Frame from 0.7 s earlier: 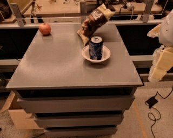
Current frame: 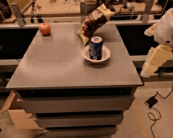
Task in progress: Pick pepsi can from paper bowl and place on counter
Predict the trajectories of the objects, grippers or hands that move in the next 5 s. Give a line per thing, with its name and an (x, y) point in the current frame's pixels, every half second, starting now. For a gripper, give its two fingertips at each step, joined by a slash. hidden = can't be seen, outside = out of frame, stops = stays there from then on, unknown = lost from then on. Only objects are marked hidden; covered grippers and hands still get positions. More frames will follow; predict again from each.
blue pepsi can: (96, 49) (96, 49) (96, 49) (96, 49) (96, 49) (96, 49) (95, 49) (94, 49) (94, 49) (90, 42) (83, 36)
robot gripper: (145, 75)/(145, 67) (124, 59)/(126, 53) (116, 53)/(118, 48) (110, 53)/(113, 48) (98, 55)/(101, 49) (92, 55)/(96, 47) (89, 54)/(93, 46) (89, 52)/(91, 45) (88, 49)/(89, 44) (84, 42)/(85, 37) (77, 35)/(78, 31)

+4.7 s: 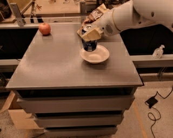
blue pepsi can: (89, 38) (80, 35) (71, 31) (63, 31) (58, 38) (55, 43) (55, 44) (54, 45) (53, 46) stops
robot gripper: (83, 38)/(85, 33) (74, 34)/(75, 30) (64, 31)/(66, 27) (56, 31)/(59, 27) (52, 37)/(54, 33) (48, 42)/(51, 37) (48, 43)/(51, 38) (47, 44)/(50, 40) (47, 47)/(50, 40) (51, 48)/(56, 39) (70, 45)/(72, 35)

